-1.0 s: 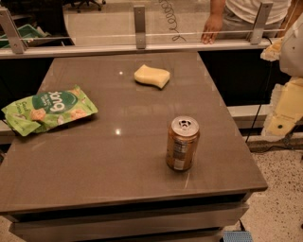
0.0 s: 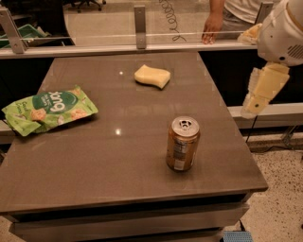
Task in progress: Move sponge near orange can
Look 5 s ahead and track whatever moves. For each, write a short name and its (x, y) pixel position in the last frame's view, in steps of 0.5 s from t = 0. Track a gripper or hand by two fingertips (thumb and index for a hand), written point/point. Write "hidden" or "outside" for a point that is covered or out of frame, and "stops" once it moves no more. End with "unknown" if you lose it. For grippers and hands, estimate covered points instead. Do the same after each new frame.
yellow sponge: (152, 77) (152, 77) (152, 77) (152, 77) (152, 77) (152, 77) (152, 77) (152, 77) (152, 77) (153, 76) (158, 73)
robot gripper with yellow fingers: (247, 116)/(239, 40) (214, 98)/(209, 32) (193, 93)/(194, 35) (180, 93)/(185, 40) (168, 96)/(174, 48) (151, 98)/(162, 55) (144, 97)/(159, 57) (146, 95)/(161, 60) (148, 95)/(162, 63) (152, 90)/(160, 69) (162, 85)/(165, 69)
person's hand: (217, 34)/(212, 43) (217, 34)/(212, 43) outside outside outside outside outside outside outside outside (214, 31)/(208, 38)

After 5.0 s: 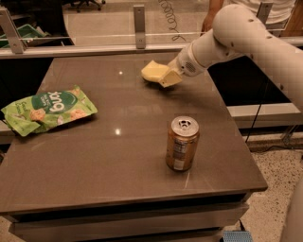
yellow sponge: (158, 73) (165, 78) (179, 90) (199, 103) (205, 114) (205, 124) (200, 130) (197, 131) (196, 133) (198, 135) (200, 137)
orange can: (183, 144) (183, 144) (183, 144) (183, 144) (183, 144) (183, 144) (182, 144) (181, 148) (180, 151) stops
robot gripper with yellow fingers: (162, 85)/(165, 69) (171, 89)/(173, 72) (188, 100)/(187, 79) (208, 113)/(203, 92) (216, 125)/(207, 103) (217, 134)/(205, 111) (214, 139)/(200, 115) (212, 140)/(196, 117) (211, 142)/(194, 118) (218, 148)/(191, 115) (230, 148)/(192, 99)
person's hand: (214, 31)/(208, 38) (216, 32)/(210, 40) (215, 34)/(211, 43) (215, 35)/(211, 43) (215, 35)/(211, 43) (216, 34)/(211, 42) (216, 32)/(210, 40) (218, 25)/(215, 32) (211, 25)/(209, 31) (187, 22)/(186, 27) (181, 24)/(180, 30)

